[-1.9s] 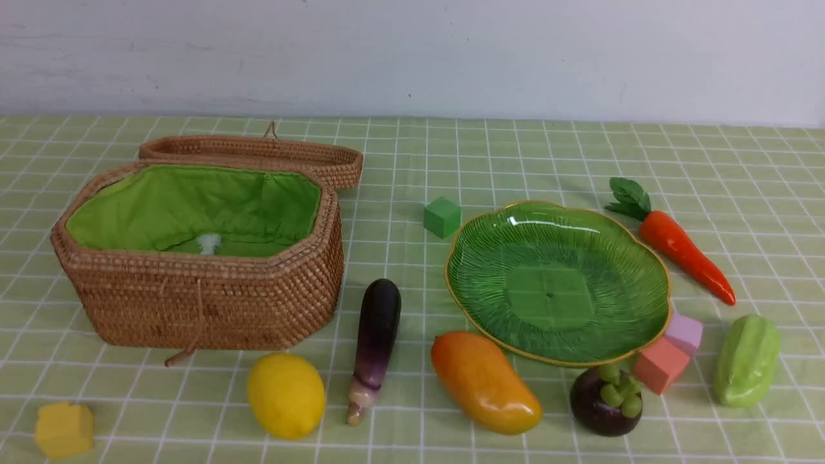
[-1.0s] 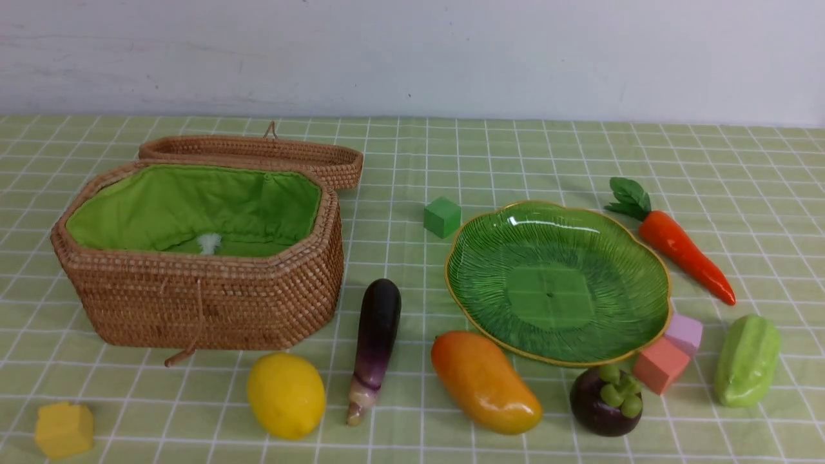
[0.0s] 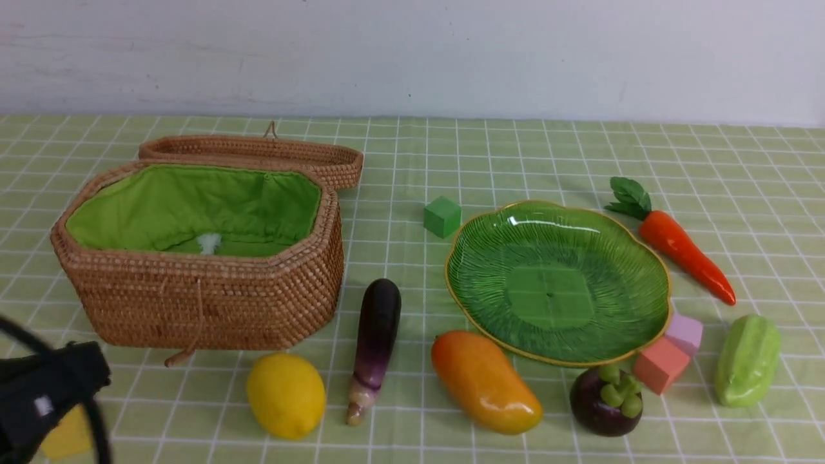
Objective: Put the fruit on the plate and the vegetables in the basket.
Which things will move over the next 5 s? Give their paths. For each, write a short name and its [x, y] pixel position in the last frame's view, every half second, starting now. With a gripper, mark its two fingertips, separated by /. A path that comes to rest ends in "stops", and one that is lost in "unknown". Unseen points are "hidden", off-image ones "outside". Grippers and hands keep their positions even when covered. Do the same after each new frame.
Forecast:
yellow lemon: [286, 396] [286, 396] [286, 396] [286, 396] [283, 398] [274, 403] [265, 409] [325, 380] [430, 329] [536, 278] [529, 268]
robot's left gripper: [91, 362]/[91, 362] [171, 406]/[171, 406] [193, 425]/[193, 425] [243, 459]/[244, 459] [255, 397]/[324, 393] [256, 382]/[329, 380] [256, 386]/[322, 385] [252, 395]/[326, 400] [488, 240]/[559, 262] [544, 233]/[601, 254] [523, 202]/[588, 222]

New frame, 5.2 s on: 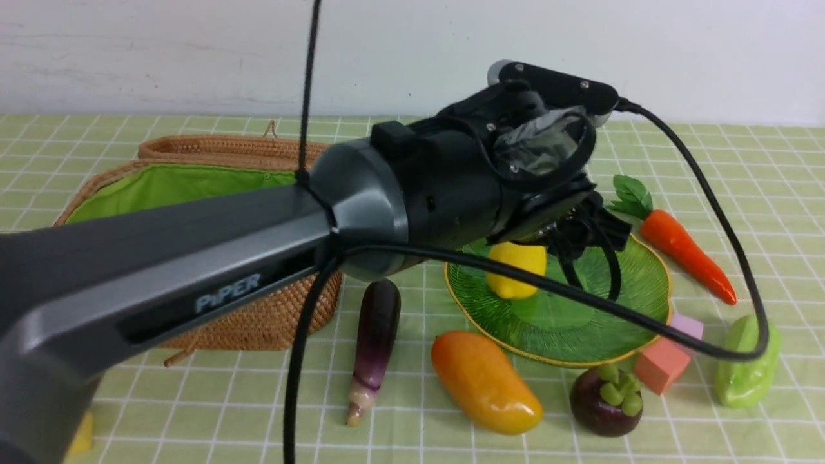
purple eggplant: [374, 348] [374, 348] [374, 348] [374, 348] [373, 329] [370, 237] [366, 144] [211, 103] [219, 210] [242, 258] [242, 258]
robot's left gripper: [511, 210]/[564, 228] [434, 288]/[434, 288] [364, 374]/[364, 374] [345, 381]/[392, 396] [355, 391]/[391, 402] [376, 379]/[404, 390] [304, 210]/[334, 229] [171, 164]/[200, 178] [146, 153]/[207, 183] [202, 124]/[207, 125] [153, 330]/[153, 330]
robot's right gripper: outside outside outside outside outside outside outside outside outside outside [694, 273]/[695, 272]

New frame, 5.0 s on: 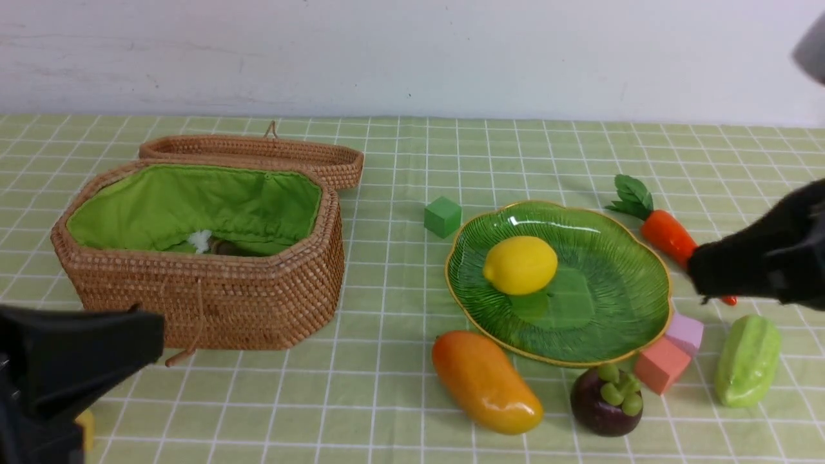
yellow lemon: [520, 264] [520, 264] [520, 264] [520, 264] [520, 264] [520, 264] [520, 264] [520, 264] [516, 262] [504, 255] [505, 254]
orange mango: [485, 382] [485, 382] [483, 381] [481, 381] [480, 374] [482, 358] [483, 343] [544, 308] [598, 283] [614, 291] [605, 286]
robot's left gripper: [153, 330]/[153, 330] [54, 359]/[54, 359] [54, 352]/[54, 352] [56, 354]/[56, 354] [57, 355]/[57, 355] [59, 359]/[59, 359] [59, 354]/[59, 354] [37, 247]/[37, 247] [48, 277]/[48, 277] [58, 340]/[58, 340] [58, 356]/[58, 356]
robot's right gripper: [694, 273]/[695, 272] [525, 388]/[532, 383] [504, 407]/[541, 382] [469, 422]/[521, 390] [458, 429]/[509, 403] [455, 422]/[503, 400] [459, 394]/[510, 372] [586, 268]/[640, 262] [569, 280]/[632, 273] [654, 359]/[694, 357] [585, 404]/[661, 401]

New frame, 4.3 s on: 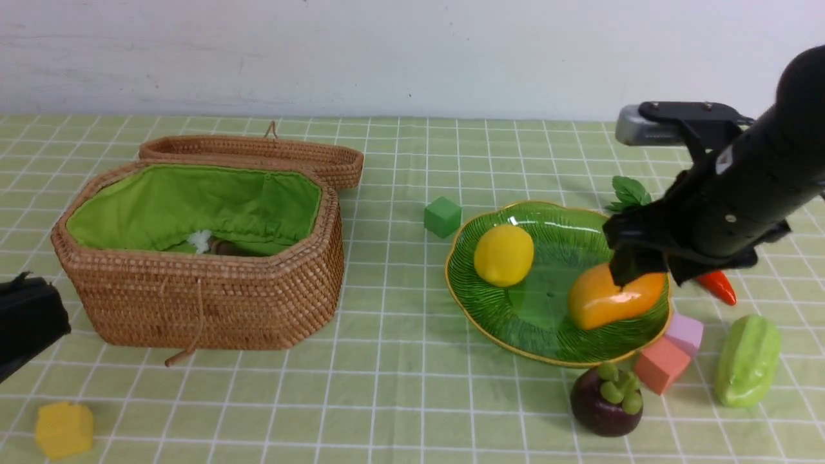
orange mango: [617, 293] [609, 288] [600, 283] stops
dark purple mangosteen: [607, 401] [607, 401] [607, 401] [607, 401] [632, 382] [624, 358] [595, 328] [566, 299] [550, 300] [545, 312] [545, 311]
robot's left gripper: [54, 304]/[54, 304] [58, 355]/[58, 355] [63, 373]/[63, 373] [68, 394]/[69, 395] [66, 408]/[67, 409] [65, 410]/[66, 411] [68, 393]/[70, 395] [70, 376]/[72, 379] [70, 376]/[72, 379] [70, 375]/[72, 378] [71, 364]/[73, 367]
robot's right gripper: [615, 276]/[667, 271] [599, 406]/[661, 404] [574, 403]/[643, 398] [572, 409]/[633, 404] [588, 416]/[651, 409] [590, 317]/[656, 312] [539, 290]/[596, 280] [525, 299]/[578, 289] [525, 295]/[585, 282] [569, 265]/[629, 249] [765, 355]/outside

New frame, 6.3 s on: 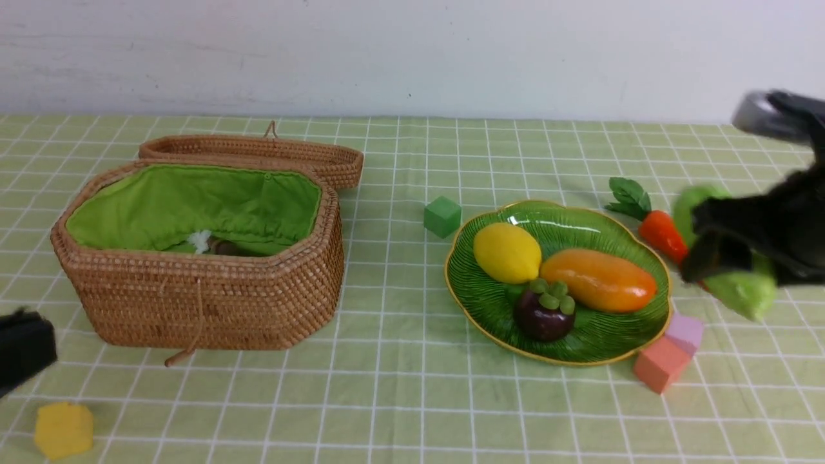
light green gourd: [724, 251] [478, 240] [231, 228] hidden hidden hidden hidden hidden hidden hidden hidden
orange carrot with leaves: [672, 240] [672, 240] [672, 240] hidden [672, 240] [672, 240] [672, 240] [692, 220] [548, 108] [362, 181] [214, 240]
robot's left gripper: [45, 338]/[46, 338] outside outside outside outside [1, 376]/[1, 376] [1, 377]/[2, 377] [1, 385]/[2, 386] outside outside outside
robot's right gripper: [684, 275]/[738, 282] [258, 144]/[308, 127] [205, 188]/[264, 158] [380, 81]/[396, 71] [761, 186]/[770, 184] [707, 270]/[745, 262] [691, 286]/[719, 279] [707, 270]/[729, 267] [571, 180]/[594, 174] [230, 180]/[250, 160] [220, 200]/[268, 146]

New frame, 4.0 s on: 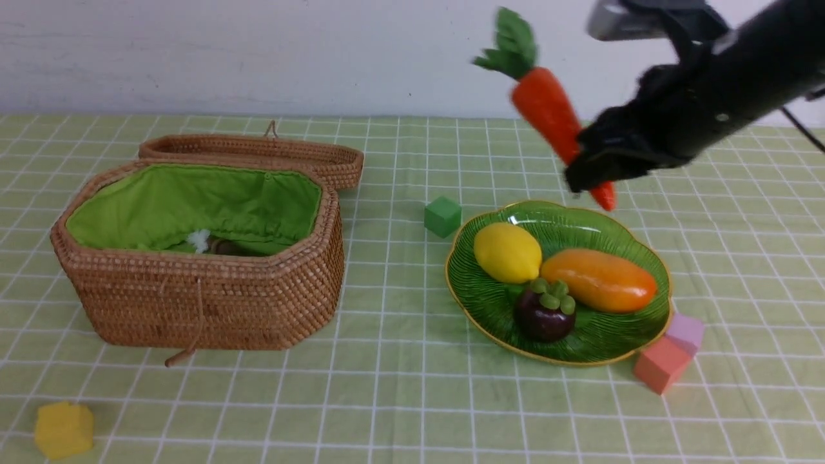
orange carrot with leaves: [548, 108] [362, 181] [214, 240] stops
robot's left gripper: outside outside outside outside outside [20, 437]/[23, 440] [19, 437]/[24, 441] [18, 437]/[25, 442] [17, 436]/[25, 442] [16, 435]/[26, 443] [8, 431]/[8, 431]
robot's right gripper: [571, 180]/[594, 174] [230, 180]/[250, 160] [220, 200]/[268, 146] [507, 10]/[511, 7] [775, 316]/[777, 316] outside outside outside outside stops

